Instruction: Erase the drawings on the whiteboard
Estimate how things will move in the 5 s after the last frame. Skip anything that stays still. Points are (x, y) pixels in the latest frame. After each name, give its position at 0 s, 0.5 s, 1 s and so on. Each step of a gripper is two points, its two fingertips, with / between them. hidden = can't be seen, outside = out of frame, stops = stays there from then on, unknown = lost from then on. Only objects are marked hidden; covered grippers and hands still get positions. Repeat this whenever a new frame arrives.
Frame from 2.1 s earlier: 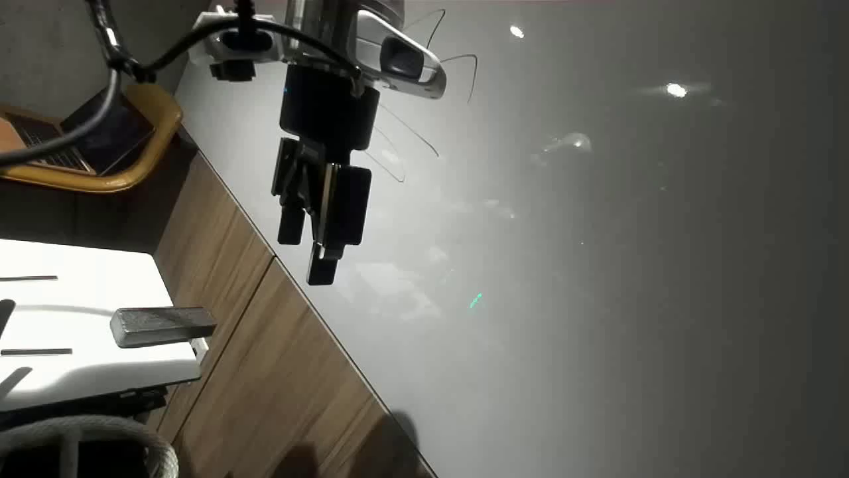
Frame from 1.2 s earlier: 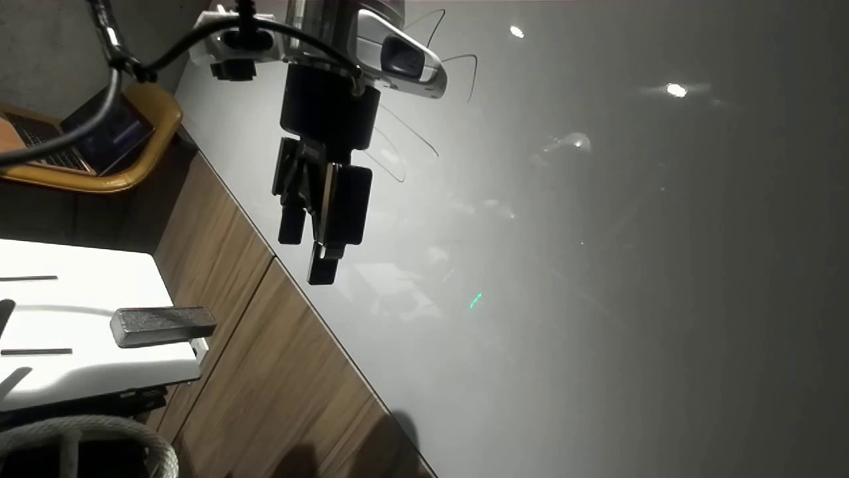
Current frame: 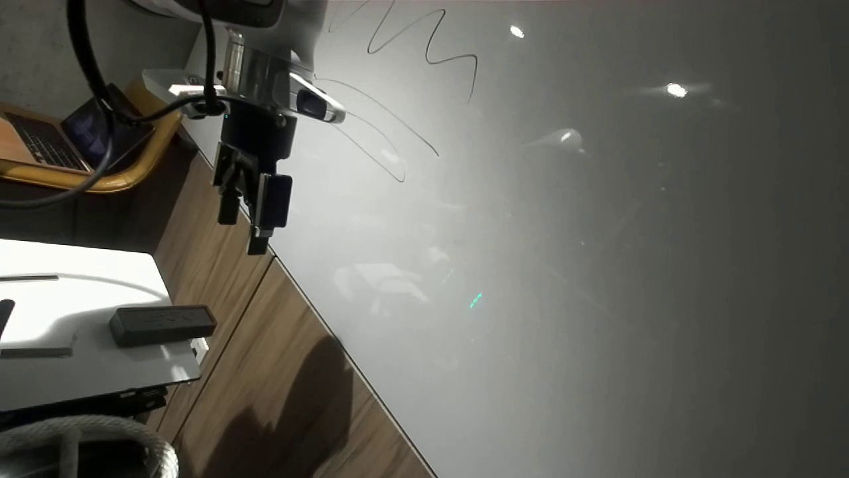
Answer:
gripper: (255, 253)/(228, 226) (230, 288)/(208, 256) (201, 305)/(181, 272) (174, 328)/(155, 294) (153, 353)/(134, 318) (156, 346)/(138, 313) (156, 348)/(142, 312) (147, 334)/(134, 294) (172, 297)/(151, 261) (197, 292)/(174, 256) (184, 322)/(159, 285)

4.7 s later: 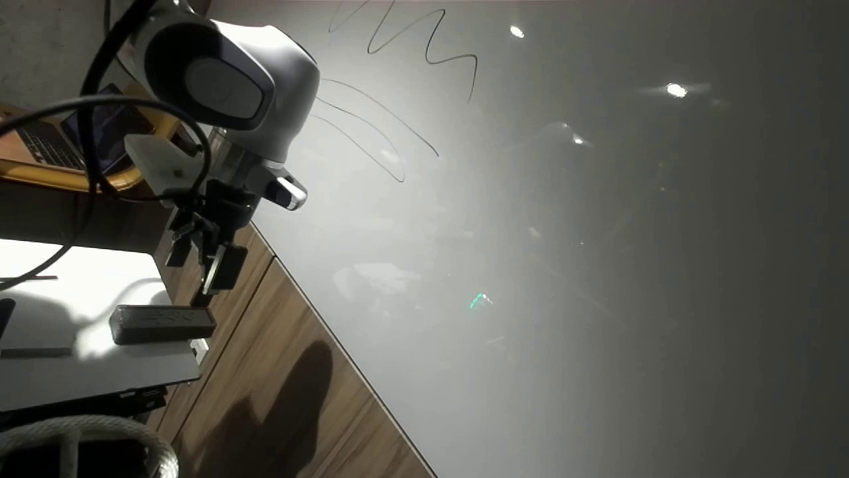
gripper: (198, 304)/(174, 268) (169, 331)/(145, 294) (174, 311)/(147, 283) (166, 332)/(146, 300) (159, 358)/(144, 320) (170, 335)/(153, 301) (161, 343)/(145, 307) (169, 334)/(151, 299) (168, 327)/(149, 293) (165, 327)/(146, 292) (158, 332)/(139, 296)

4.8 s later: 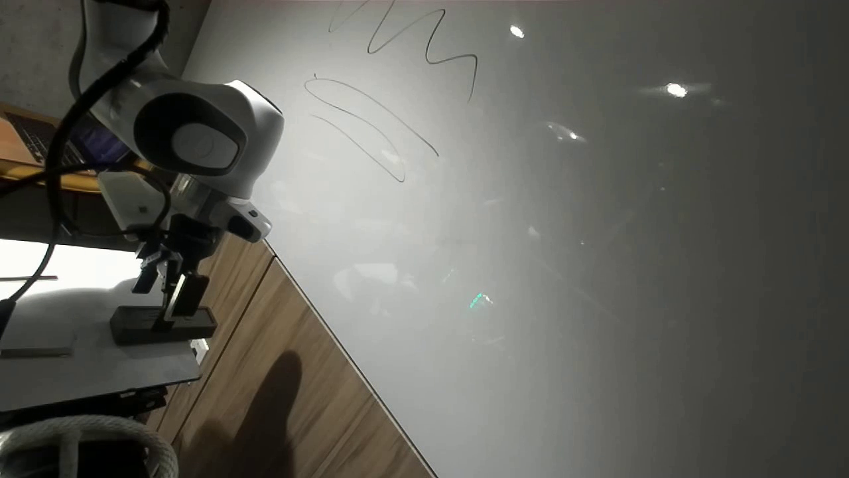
black whiteboard eraser: (163, 325) (164, 326) (164, 326) (169, 317) (190, 270) (211, 222) (244, 169) (295, 108) (345, 47) (375, 12) (370, 10)
gripper: (160, 331)/(140, 295) (155, 335)/(136, 299) (147, 340)/(133, 313) (146, 338)/(135, 317) (166, 319)/(152, 300) (199, 249)/(180, 236) (244, 173)/(223, 164) (309, 103)/(289, 97) (354, 46)/(335, 40) (385, 18)/(368, 13) (383, 20)/(366, 15)

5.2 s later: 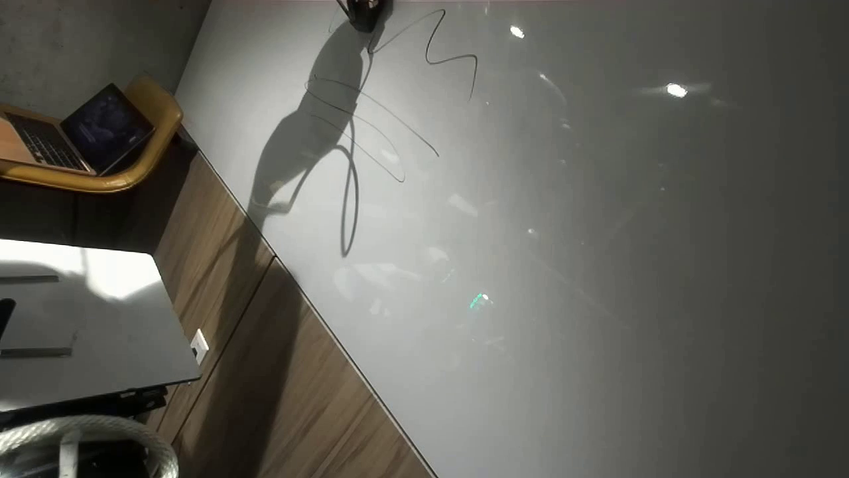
black whiteboard eraser: (363, 11) (322, 18) hidden hidden hidden (367, 28) (382, 29) (410, 32) (439, 35) (428, 36) (393, 36)
gripper: (373, 21)/(356, 17) (330, 30)/(315, 26) (321, 34)/(304, 31) outside outside (376, 19)/(358, 17) (377, 70)/(359, 68) (407, 90)/(388, 90) (463, 48)/(440, 51) (451, 50)/(428, 53) (404, 47)/(383, 50)

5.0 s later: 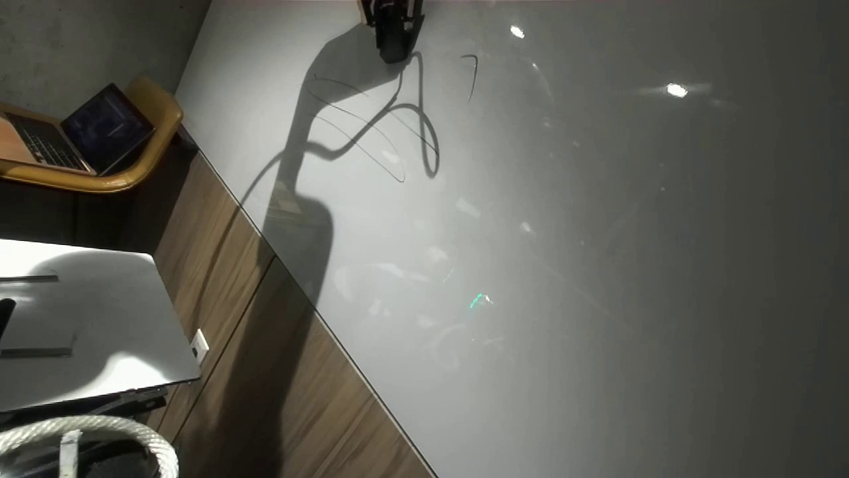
black whiteboard eraser: (393, 36) (380, 39) (411, 46) (458, 69) (455, 107) (439, 147) (425, 181) (401, 161) (356, 133) (323, 108) (308, 92)
gripper: (404, 47)/(383, 50) (389, 52)/(368, 54) (420, 56)/(398, 60) (474, 84)/(449, 87) (487, 118)/(462, 119) (452, 173)/(430, 169) (434, 198)/(413, 192) (411, 175)/(391, 170) (361, 148)/(344, 144) (330, 120)/(314, 116) (316, 105)/(300, 102)

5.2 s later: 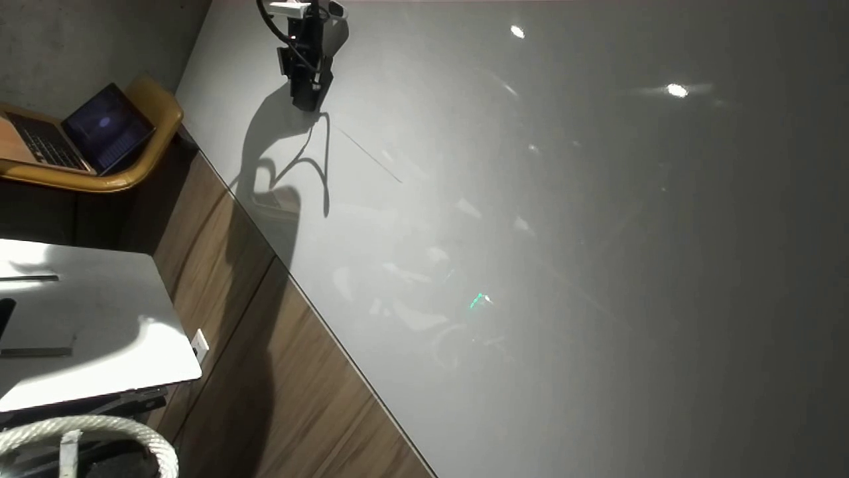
black whiteboard eraser: (305, 89) (294, 88) (287, 96) (314, 106) (358, 132) (357, 146) (349, 158) (336, 172) (249, 215) (168, 245) (133, 271)
gripper: (313, 102)/(297, 98) (302, 100)/(287, 96) (297, 108)/(280, 106) (324, 118)/(306, 117) (370, 143)/(352, 143) (422, 190)/(402, 190) (418, 201)/(398, 199) (346, 185)/(327, 182) (249, 233)/(232, 221) (163, 266)/(150, 249) (122, 293)/(111, 274)

